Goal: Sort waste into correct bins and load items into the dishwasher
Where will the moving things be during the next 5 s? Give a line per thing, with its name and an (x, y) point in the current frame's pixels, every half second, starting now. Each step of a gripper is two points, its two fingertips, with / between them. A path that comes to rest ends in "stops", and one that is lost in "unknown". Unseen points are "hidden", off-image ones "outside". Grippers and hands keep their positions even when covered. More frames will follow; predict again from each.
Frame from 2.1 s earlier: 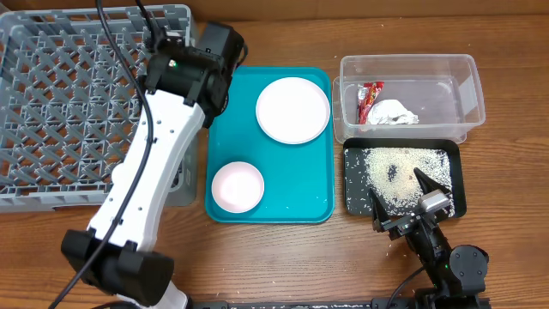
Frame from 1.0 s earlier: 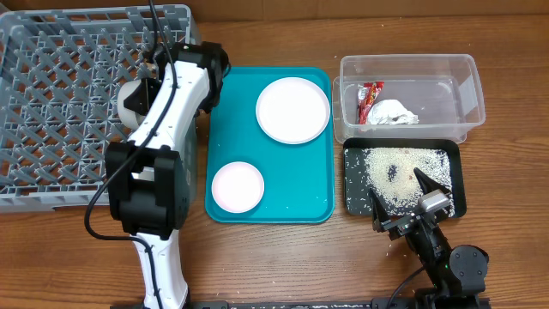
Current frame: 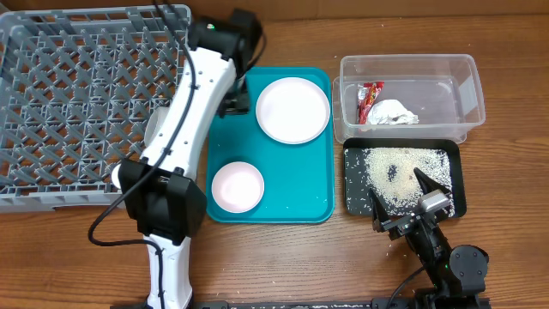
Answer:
small pink bowl: (238, 186) (238, 186) (250, 190) (255, 191) (259, 193) (236, 153) (148, 129) (95, 130) (105, 127) (105, 127) (116, 130)
left gripper: (206, 110)/(242, 112) (235, 156)/(268, 157) (250, 191)/(276, 197) (254, 172)/(279, 176) (237, 187)/(254, 186) (210, 161)/(224, 157) (130, 141)/(141, 133) (80, 141)/(90, 131) (90, 137)/(100, 128) (90, 137)/(100, 128) (107, 129)/(129, 129)

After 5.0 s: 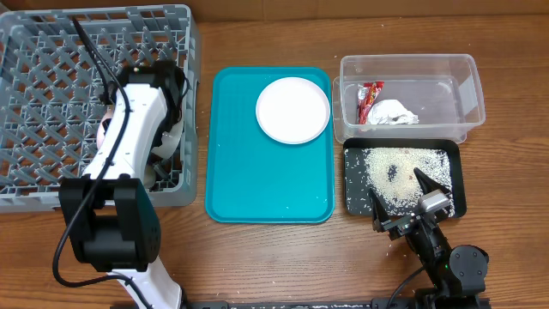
small pink bowl: (116, 130) (122, 136) (127, 140) hidden hidden (130, 141) stops
left gripper: (107, 129)/(129, 129) (158, 120)/(188, 118) (191, 117)/(226, 114) (150, 137)/(176, 136) (128, 146)/(151, 145) (129, 136)/(156, 131) (124, 139)/(152, 137) (125, 141)/(152, 142) (127, 118)/(159, 114) (139, 116)/(180, 114) (231, 108)/(260, 103)

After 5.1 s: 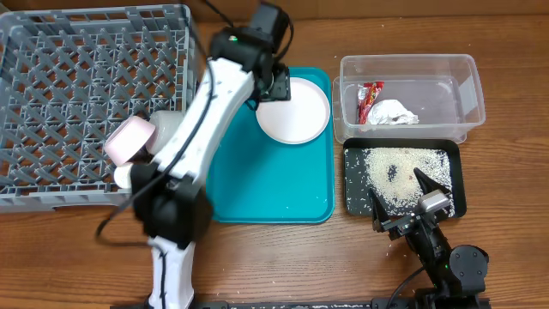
pale pink plate: (293, 110) (293, 110) (212, 88) (132, 66) (36, 100) (57, 118) (77, 137) (83, 141) stops
left gripper: (253, 106)/(279, 100) (254, 136)/(273, 130) (198, 102)/(214, 96) (142, 69)/(156, 62) (15, 93)/(27, 84) (39, 116)/(61, 105) (63, 138)/(94, 125) (73, 158)/(119, 133) (80, 149)/(155, 144) (118, 135)/(191, 149) (155, 175)/(208, 182)

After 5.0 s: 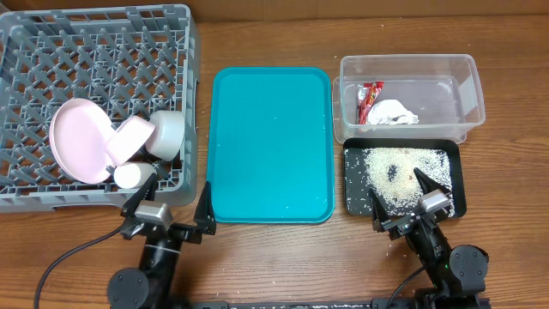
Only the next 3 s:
left gripper: (154, 174)/(208, 182) (167, 178)/(215, 183) stops

